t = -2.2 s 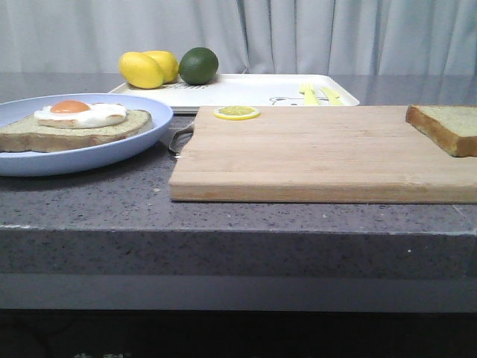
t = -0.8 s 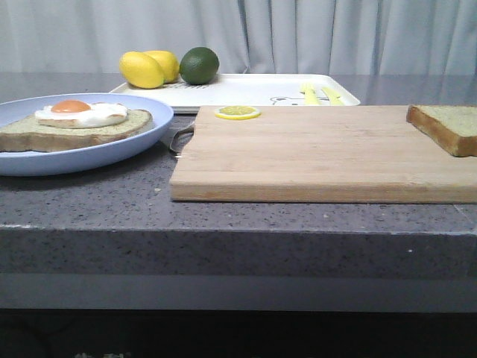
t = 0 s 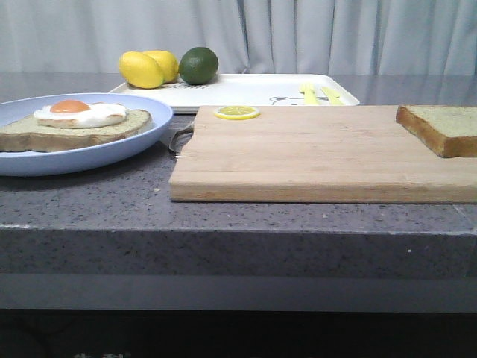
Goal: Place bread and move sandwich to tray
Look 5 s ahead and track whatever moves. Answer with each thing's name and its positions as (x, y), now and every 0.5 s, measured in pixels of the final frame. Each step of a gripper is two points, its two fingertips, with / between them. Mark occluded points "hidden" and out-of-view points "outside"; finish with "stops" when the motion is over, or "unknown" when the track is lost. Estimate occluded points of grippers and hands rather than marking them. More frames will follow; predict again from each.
plain bread slice: (446, 130) (451, 52) (301, 56) (151, 59) (64, 76) (63, 98) (69, 99) stops
robot's right gripper: outside outside outside outside (142, 58)/(146, 67) (136, 82)/(141, 91) (142, 78)/(152, 97) (155, 76)/(173, 108) (238, 47)/(238, 47) outside outside

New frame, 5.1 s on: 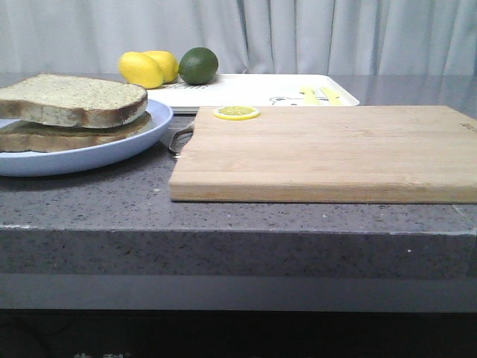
plain bread slice: (72, 100) (72, 100) (72, 100) (72, 100) (72, 100) (72, 100) (79, 88) (98, 55) (117, 23) (144, 19) (176, 36)
light blue plate: (69, 136) (69, 136) (69, 136) (69, 136) (69, 136) (68, 135) (74, 122) (91, 88) (109, 53) (137, 47) (172, 61)
bread slice with egg topping: (73, 132) (73, 132) (73, 132) (73, 132) (73, 132) (73, 132) (80, 119) (99, 84) (118, 49) (146, 43) (179, 60)
robot's left gripper: outside outside outside outside outside outside outside outside outside (102, 42)/(103, 41) (131, 72)/(133, 71)

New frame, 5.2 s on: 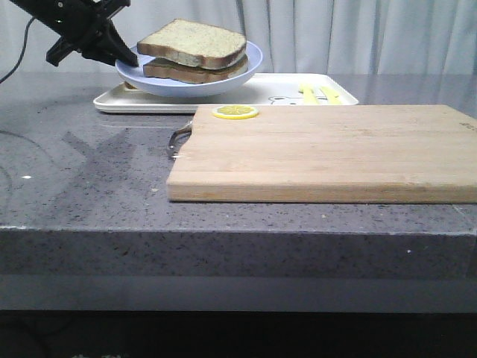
plain bread slice: (192, 44) (207, 49) (218, 55) (220, 56) (227, 63) (230, 66) stops
light blue plate: (189, 69) (204, 72) (215, 77) (217, 78) (225, 86) (226, 87) (227, 87) (227, 87) (230, 89) (227, 88) (227, 88)
bread slice with egg topping: (195, 69) (210, 74) (220, 79) (223, 80) (229, 84) (231, 85) (231, 85) (231, 85) (235, 86) (231, 86) (231, 86)
robot's left gripper: (135, 67)/(136, 66) (153, 61)/(154, 60) (163, 82)/(164, 81) (165, 80)/(167, 79) (162, 82)/(176, 72) (138, 48)/(157, 35) (134, 24)/(134, 24) (135, 14)/(135, 14) outside outside outside

